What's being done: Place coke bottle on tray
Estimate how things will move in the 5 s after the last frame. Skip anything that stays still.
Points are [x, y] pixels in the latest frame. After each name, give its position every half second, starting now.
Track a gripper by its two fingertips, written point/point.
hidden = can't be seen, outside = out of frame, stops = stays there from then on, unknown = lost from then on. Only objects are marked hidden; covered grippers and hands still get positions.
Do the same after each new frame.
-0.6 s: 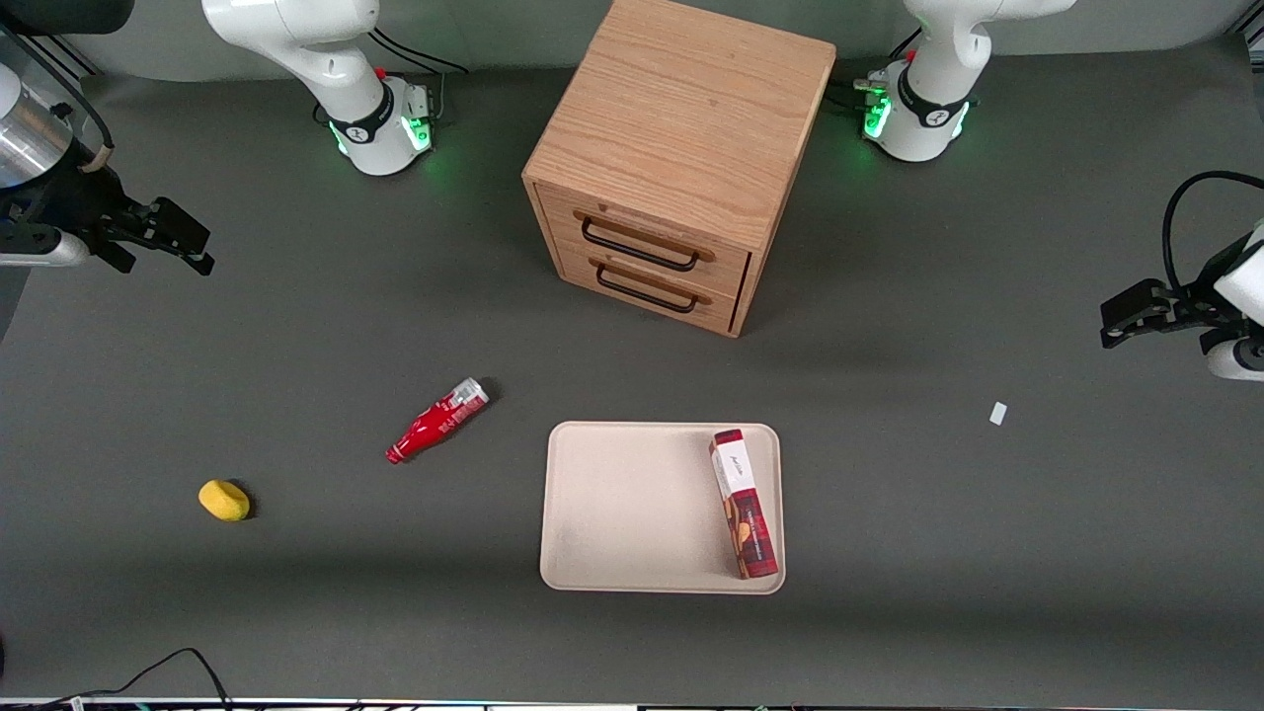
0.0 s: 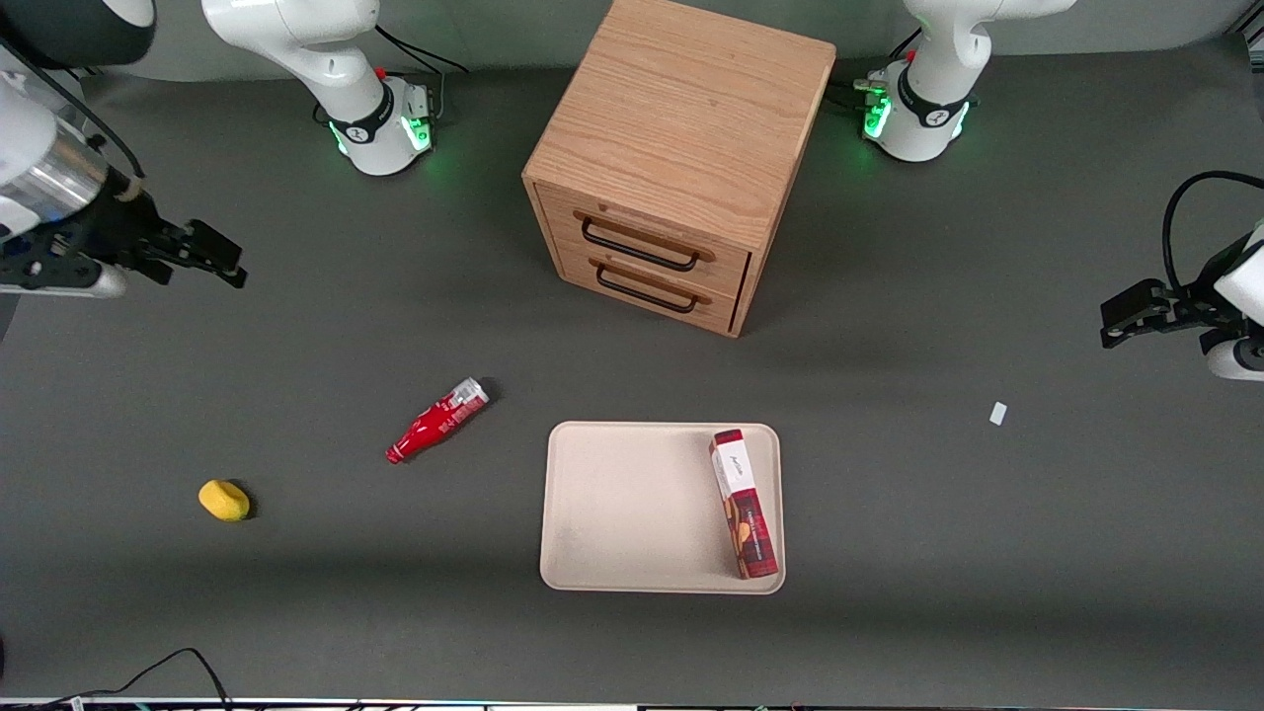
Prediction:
red coke bottle: [438, 421] [438, 421] [438, 421] [438, 421] [433, 426] [428, 431] [410, 441] [407, 461] [480, 480] [535, 492] [574, 500]
gripper: [174, 280]/[242, 283] [296, 332]/[345, 358] [392, 376]/[427, 417] [431, 396]/[460, 436] [434, 399]/[458, 435] [438, 411]/[454, 434] [408, 423]/[429, 445] [382, 443]/[414, 459] [499, 496]/[536, 495] [548, 492]/[580, 490] [560, 492]/[590, 491]

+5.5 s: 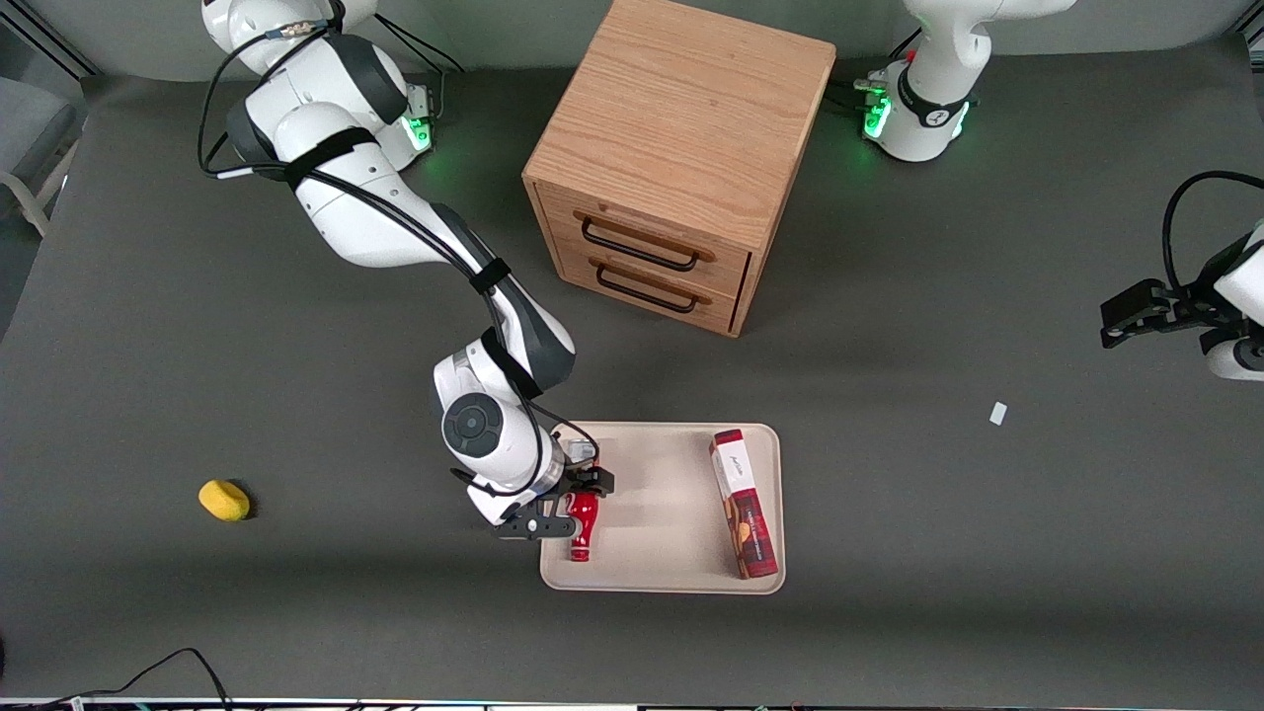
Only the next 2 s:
red coke bottle: [583, 500] [597, 500] [612, 500] [626, 500] [633, 500]
gripper: [552, 493]/[603, 492] [537, 508]/[590, 508] [391, 494]/[452, 501] [217, 385]/[284, 393] [153, 323]/[225, 326]

